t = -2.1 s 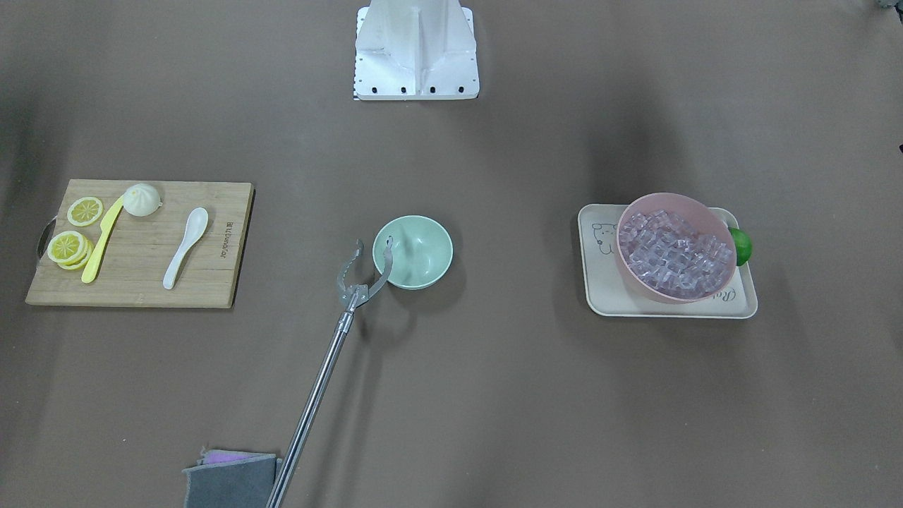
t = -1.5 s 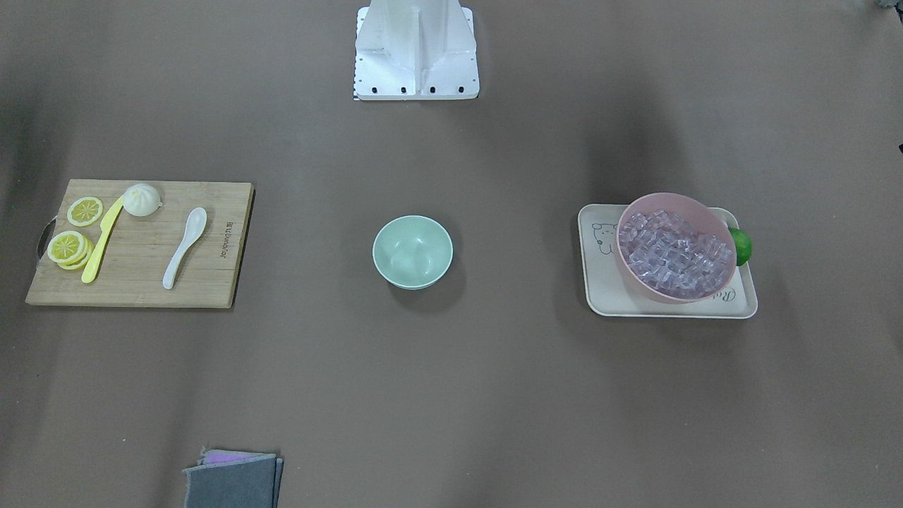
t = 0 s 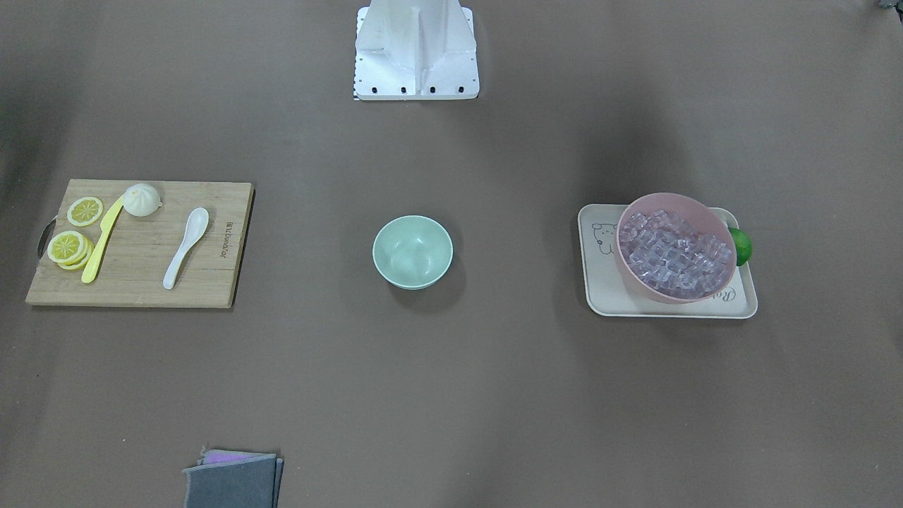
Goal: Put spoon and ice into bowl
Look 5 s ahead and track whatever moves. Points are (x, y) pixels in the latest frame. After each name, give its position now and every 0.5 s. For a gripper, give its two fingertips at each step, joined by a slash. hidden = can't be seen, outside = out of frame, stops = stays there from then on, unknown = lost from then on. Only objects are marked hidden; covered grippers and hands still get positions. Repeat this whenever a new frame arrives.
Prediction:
robot's left gripper: outside outside outside outside/(888, 174) (866, 207)/(818, 207) (805, 225)/(756, 225) (763, 227)/(716, 228) (756, 229)/(709, 231) stops
robot's right gripper: outside outside outside outside (13, 244)/outside (87, 256)/(36, 262) (143, 251)/(97, 256) (182, 250)/(142, 252) (200, 250)/(168, 251) (206, 256)/(184, 256) (201, 254)/(192, 255)

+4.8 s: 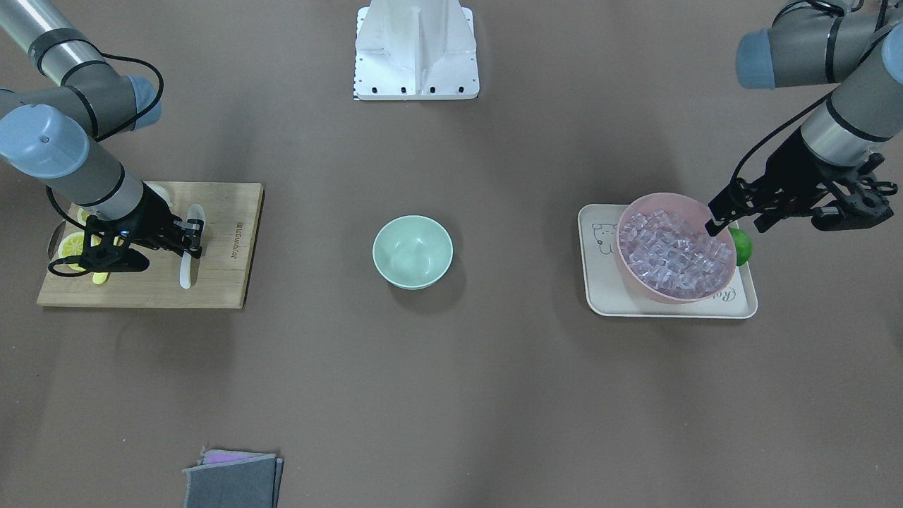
white spoon: (190, 243) (225, 241) (260, 239) (295, 237) (337, 242) (377, 247) (391, 260) (405, 273) stops
robot's left gripper: (756, 229)/(710, 232) (748, 233)/(704, 238) (725, 235)/(682, 235) (711, 232)/(669, 231) (693, 218)/(654, 218) (689, 213)/(651, 214) (686, 214)/(650, 214) (685, 215)/(650, 216) (683, 216)/(648, 217) (680, 218)/(649, 218) (676, 219)/(654, 219)
robot's right gripper: (201, 255)/(192, 255) (212, 254)/(203, 255) (250, 256)/(241, 256) (303, 250)/(294, 250) (344, 251)/(335, 251) (385, 261)/(376, 260) (401, 275)/(392, 274) (408, 281)/(399, 279) (419, 281)/(383, 274) (360, 258)/(309, 250) (302, 242)/(250, 236)

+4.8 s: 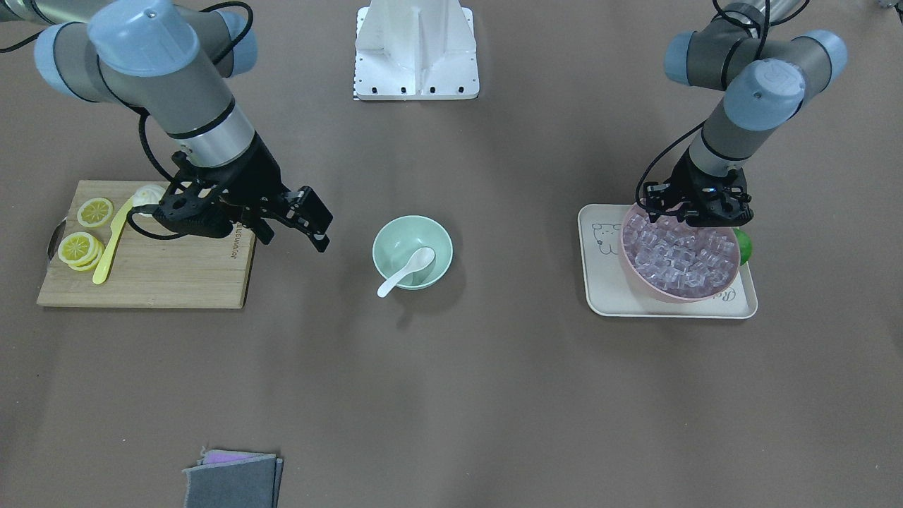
clear ice cube: (657, 222) (659, 216) (661, 211) (629, 210) (545, 218) (434, 236) (424, 254) stops
robot's left gripper: (678, 219)/(651, 219) (670, 220)/(658, 220) (668, 217)/(656, 217) (643, 206)/(630, 206) (561, 218)/(548, 218) (460, 239)/(447, 240) (438, 240)/(418, 241) (513, 240)/(459, 239) (669, 244)/(610, 236) (842, 238)/(778, 224) outside
robot's right gripper: (323, 248)/(272, 241) (260, 237)/(209, 232) (242, 237)/(191, 232) (148, 234)/(95, 233) (11, 214)/outside outside outside outside outside outside outside

